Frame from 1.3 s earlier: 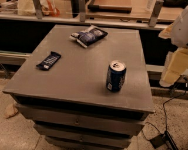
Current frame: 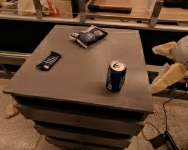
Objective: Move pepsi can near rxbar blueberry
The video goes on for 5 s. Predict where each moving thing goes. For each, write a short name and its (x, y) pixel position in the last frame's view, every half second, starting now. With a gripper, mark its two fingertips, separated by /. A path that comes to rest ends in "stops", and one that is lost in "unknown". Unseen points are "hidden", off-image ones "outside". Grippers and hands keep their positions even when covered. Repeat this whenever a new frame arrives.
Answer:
blue pepsi can: (116, 76) (116, 76) (116, 76) (116, 76) (116, 76) (116, 76) (114, 75) (112, 73) (108, 62) (102, 53) (93, 49)
white gripper with yellow fingers: (153, 50)/(151, 91) (147, 51)/(145, 90) (141, 51)/(138, 89) (135, 52)/(132, 89) (128, 56)/(127, 91) (121, 60)/(122, 93) (116, 63)/(116, 89) (111, 64)/(110, 82) (106, 55)/(104, 69) (99, 48)/(96, 59) (90, 45)/(87, 55)

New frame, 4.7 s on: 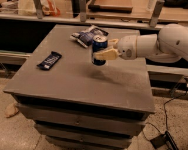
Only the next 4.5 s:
blue pepsi can: (99, 50) (90, 49) (80, 48) (73, 46) (69, 47) (66, 47) (65, 48) stops
white gripper with yellow fingers: (97, 45)/(94, 56) (87, 44)/(84, 54) (78, 43)/(75, 53) (72, 41)/(68, 51) (68, 42)/(64, 52) (65, 42)/(61, 52) (63, 43)/(60, 52) (63, 42)/(59, 54) (64, 38)/(58, 57) (76, 36)/(66, 59)

